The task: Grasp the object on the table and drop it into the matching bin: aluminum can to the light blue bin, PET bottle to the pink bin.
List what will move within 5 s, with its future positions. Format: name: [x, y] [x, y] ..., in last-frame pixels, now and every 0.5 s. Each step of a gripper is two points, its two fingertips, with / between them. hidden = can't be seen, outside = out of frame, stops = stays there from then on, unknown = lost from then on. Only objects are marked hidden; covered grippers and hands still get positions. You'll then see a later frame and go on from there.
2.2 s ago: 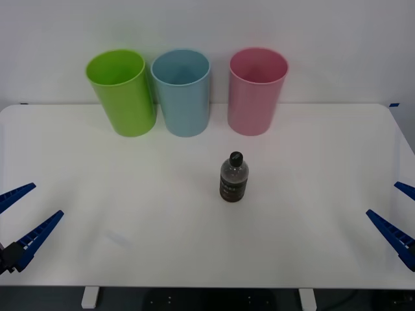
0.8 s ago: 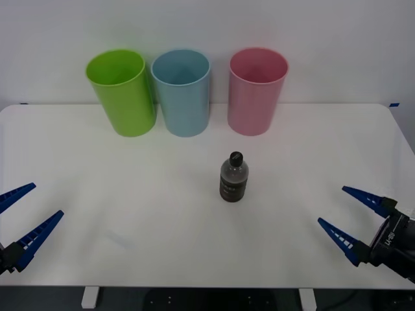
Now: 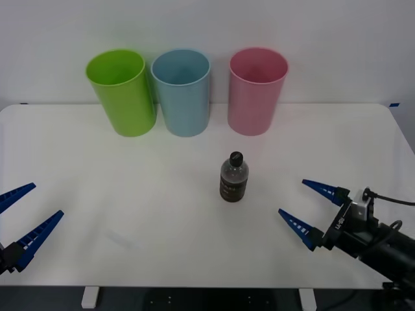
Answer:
PET bottle with black cap and dark label: [234, 178] [234, 178] [234, 178] [234, 178] [234, 178] [235, 177] [237, 175] [238, 173] [241, 164] [254, 139] [277, 112]
robot's right gripper: [283, 210]/[304, 183] [262, 202]/[285, 177] [244, 199]/[268, 174] [232, 192]/[257, 168] [224, 184]/[251, 161] [218, 181]/[245, 159] [227, 174]/[237, 165] [230, 171]/[235, 166] [231, 163]/[237, 159] [243, 136]/[249, 133] [264, 108]/[271, 104]

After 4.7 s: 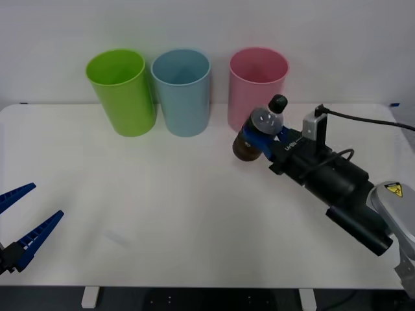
PET bottle with black cap and dark label: [259, 129] [286, 104] [295, 79] [303, 55] [287, 37] [271, 24] [267, 21] [260, 44] [250, 87] [253, 98] [253, 98]
robot's right gripper: [249, 125]/[255, 122] [274, 99]/[280, 96] [293, 70]/[300, 66] [294, 50]/[299, 46] [276, 33]/[282, 30] [260, 18]/[266, 17] [256, 16]/[263, 14] [251, 16]/[268, 11] [243, 17]/[275, 8] [242, 22]/[273, 14] [252, 40]/[281, 27]

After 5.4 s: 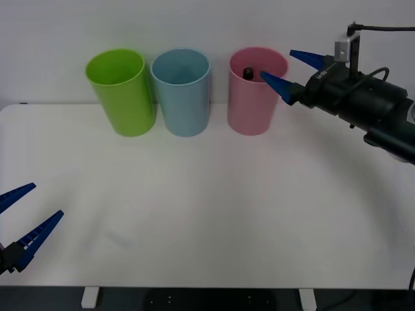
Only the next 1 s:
robot's right gripper: [263, 73]/[290, 54] [281, 127]/[305, 100] [296, 172]/[320, 142]

